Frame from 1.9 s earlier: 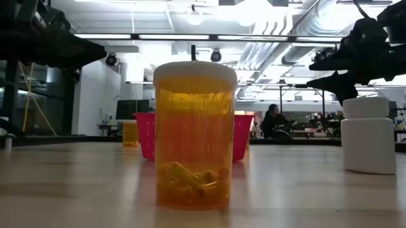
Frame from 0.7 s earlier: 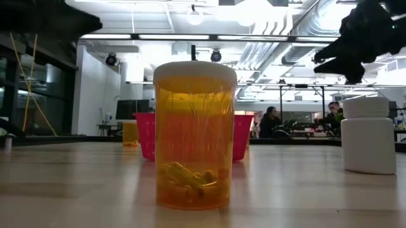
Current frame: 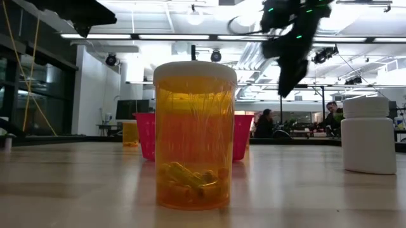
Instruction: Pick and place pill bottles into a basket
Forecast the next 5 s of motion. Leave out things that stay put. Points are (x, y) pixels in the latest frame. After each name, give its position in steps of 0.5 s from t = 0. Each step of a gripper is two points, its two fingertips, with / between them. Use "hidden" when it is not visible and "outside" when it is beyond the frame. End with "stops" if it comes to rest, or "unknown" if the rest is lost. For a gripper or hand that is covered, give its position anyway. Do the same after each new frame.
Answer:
robot's right gripper: (275, 97)/(279, 100) (241, 99)/(247, 103) (234, 101)/(242, 106) (233, 103)/(245, 107) (233, 116)/(249, 120) (229, 122)/(246, 126) (231, 131)/(247, 133) stops

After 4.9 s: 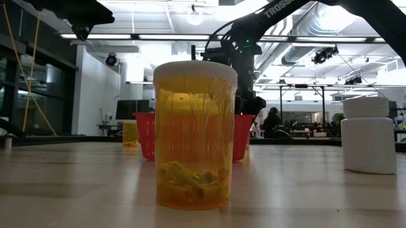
robot's right gripper: (233, 131)/(245, 133) (234, 131)/(244, 133) (235, 131)/(243, 132) (235, 131)/(243, 132) (235, 131)/(242, 132) (234, 131)/(241, 132) (232, 122)/(240, 124) (223, 100)/(231, 103) (209, 66)/(218, 73) (209, 63)/(213, 67) (196, 66)/(205, 72)

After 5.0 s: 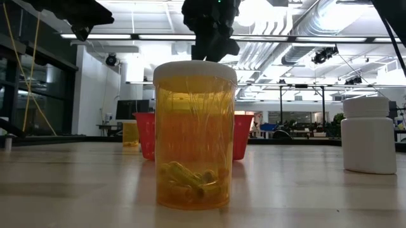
robot's right gripper: (196, 66)/(205, 72) (192, 94)/(207, 99) (196, 117)/(211, 119) (190, 115)/(206, 120) (191, 116)/(206, 120) (191, 117)/(207, 121) (187, 132)/(203, 136) (187, 132)/(202, 136) (189, 132)/(200, 135) stops

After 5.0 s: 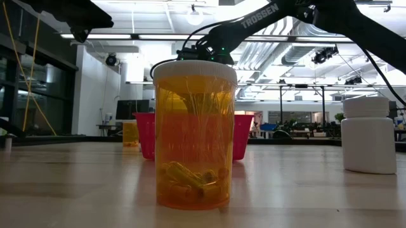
robot's right gripper: (189, 132)/(198, 135) (188, 131)/(197, 135) (185, 108)/(194, 111) (192, 91)/(200, 94) (192, 88)/(200, 91) (191, 85)/(200, 88) (191, 81)/(201, 85) (193, 76)/(204, 81) (196, 74)/(208, 79) (204, 80)/(216, 84) (205, 82)/(216, 84)

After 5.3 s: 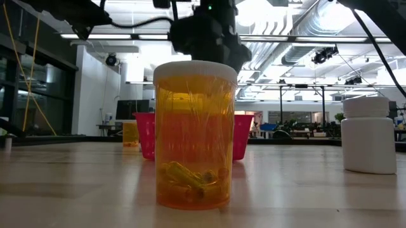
robot's right gripper: (219, 99)/(228, 99) (217, 103)/(227, 103) (216, 103)/(226, 103) (214, 103)/(226, 102) (211, 103)/(224, 102) (204, 104)/(217, 105) (201, 104)/(214, 108) (194, 100)/(206, 109) (188, 98)/(203, 111) (167, 94)/(182, 109) (154, 108)/(172, 122)

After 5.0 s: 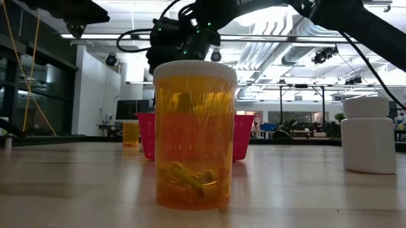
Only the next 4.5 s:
amber pill bottle with white cap: (148, 134) (148, 134) (147, 134) (145, 134) (139, 133) (135, 132) (139, 123) (149, 103) (147, 82) (142, 64)
robot's left gripper: (109, 20)/(107, 14) (109, 21)/(107, 15) (109, 22)/(106, 16) (109, 22)/(106, 16) (109, 22)/(106, 15) (109, 22)/(106, 15) (107, 27)/(104, 20) (99, 43)/(97, 38) (106, 57)/(103, 53) (107, 75)/(106, 73)
robot's right gripper: (154, 108)/(172, 122) (145, 105)/(163, 122) (140, 116)/(159, 133) (137, 121)/(154, 134) (136, 120)/(146, 128) (133, 119)/(142, 127) (137, 108)/(146, 116) (148, 87)/(156, 94) (144, 65)/(152, 75) (140, 46)/(148, 57)

